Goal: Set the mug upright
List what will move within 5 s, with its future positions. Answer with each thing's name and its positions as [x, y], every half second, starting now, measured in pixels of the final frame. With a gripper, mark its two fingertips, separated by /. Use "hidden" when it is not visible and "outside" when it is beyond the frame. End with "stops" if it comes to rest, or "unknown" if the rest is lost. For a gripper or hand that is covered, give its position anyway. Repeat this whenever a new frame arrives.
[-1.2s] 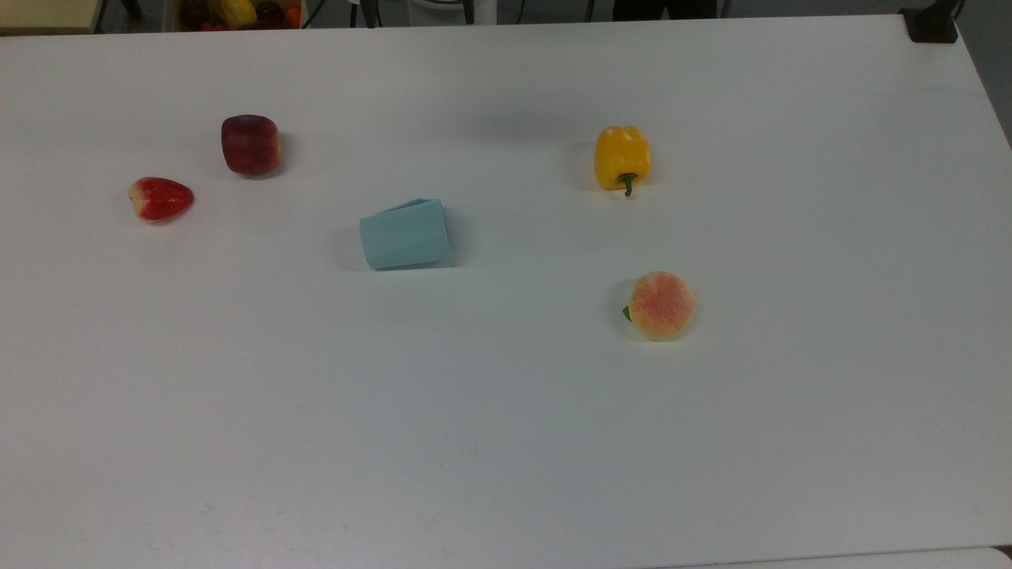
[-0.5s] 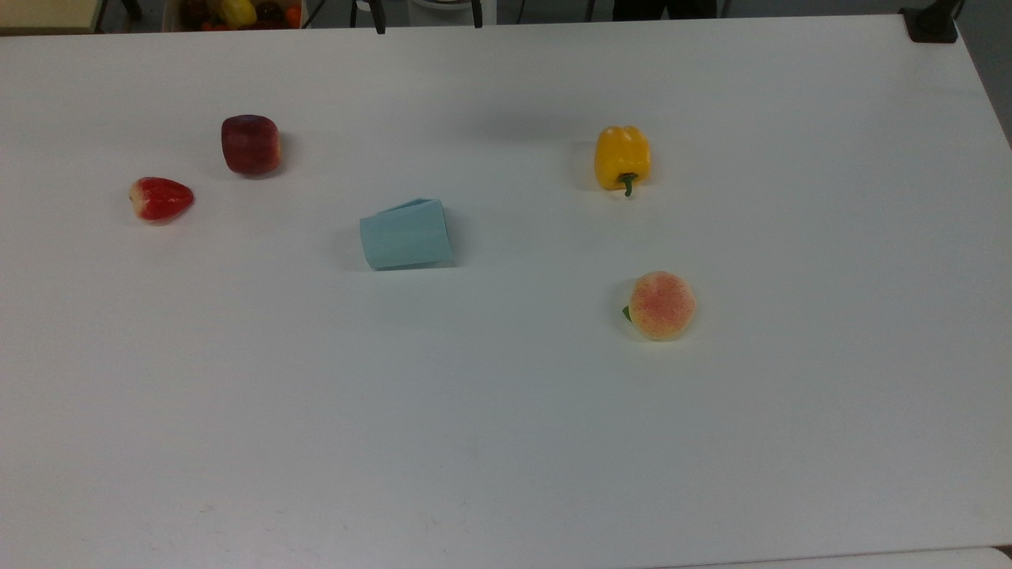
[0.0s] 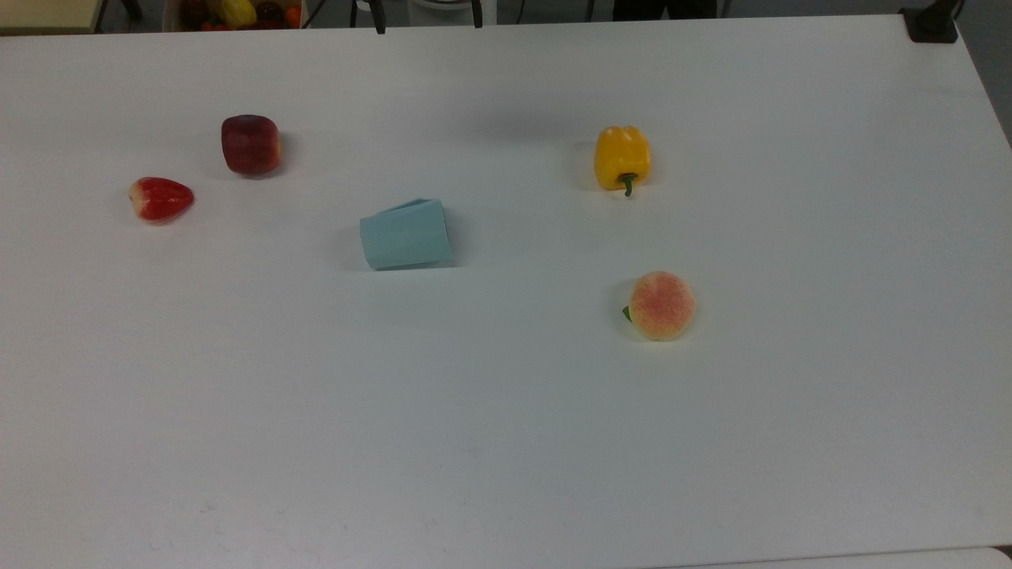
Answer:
gripper: [386, 29]/[474, 23] [386, 29]/[474, 23] [369, 9]/outside [375, 29]/[462, 24] [408, 104]/[489, 115] [413, 158]/[484, 181] [419, 185]/[481, 210] [404, 190]/[462, 215] [383, 199]/[439, 224] [367, 213]/[413, 232] [374, 214]/[395, 223]

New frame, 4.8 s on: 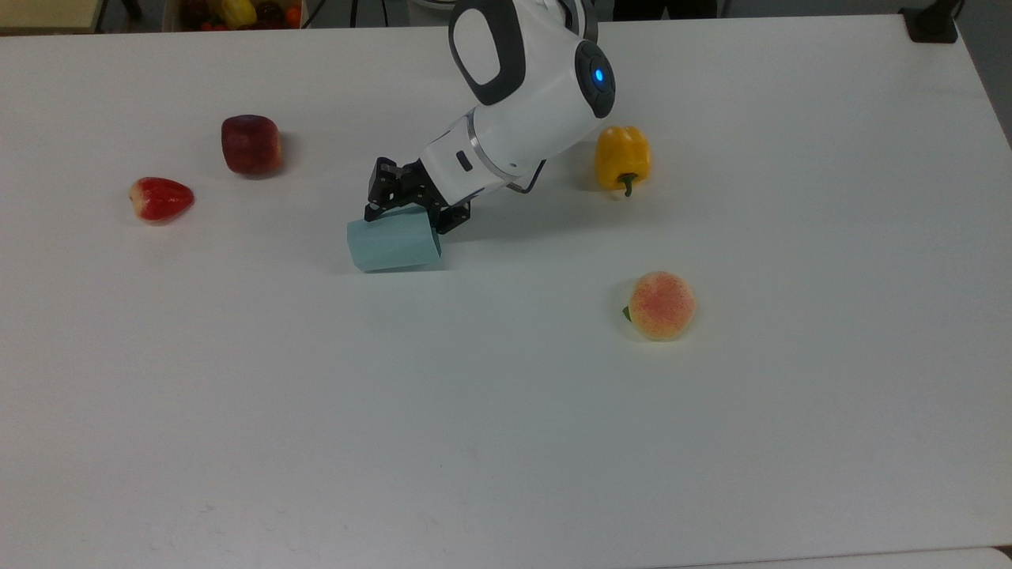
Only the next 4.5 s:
light blue hexagonal mug: [395, 240] [427, 228] [420, 224] [380, 251] [395, 280] stops
gripper: [371, 216]/[394, 226] [401, 215]/[408, 217] [389, 221]/[396, 222] [353, 260]/[360, 261] [367, 285]/[374, 286] [364, 286]/[392, 287] [345, 265]/[402, 267] [332, 85]/[418, 90] outside [389, 8]/[480, 5]

